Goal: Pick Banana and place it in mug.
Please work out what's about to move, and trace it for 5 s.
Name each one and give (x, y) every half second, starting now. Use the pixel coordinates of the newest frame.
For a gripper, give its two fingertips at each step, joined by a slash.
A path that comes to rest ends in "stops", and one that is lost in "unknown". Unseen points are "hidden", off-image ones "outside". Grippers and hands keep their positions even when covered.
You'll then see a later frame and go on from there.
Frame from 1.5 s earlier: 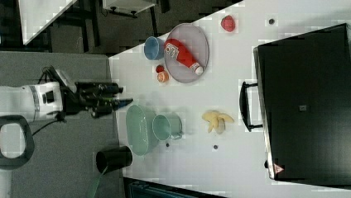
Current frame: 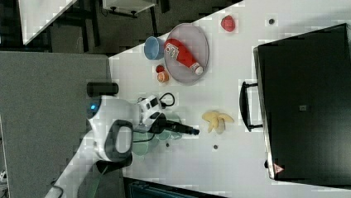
peeled toy banana: (217, 120) (217, 120) (217, 121) (216, 123) (208, 126) (170, 128) (146, 130) (144, 131) (143, 132) (145, 132) (155, 129)
robot gripper: (199, 132)/(193, 131) (208, 113)/(203, 113) (221, 115)/(216, 113) (223, 116)/(219, 115) (213, 117)/(211, 116) (176, 118)/(172, 118) (152, 120)/(149, 121) (150, 122)/(147, 123) (149, 125)/(146, 125) (149, 126)/(146, 126) (152, 126)/(147, 126)

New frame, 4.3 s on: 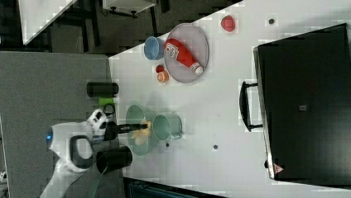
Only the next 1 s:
peeled toy banana: (142, 132) (151, 130) (161, 128)

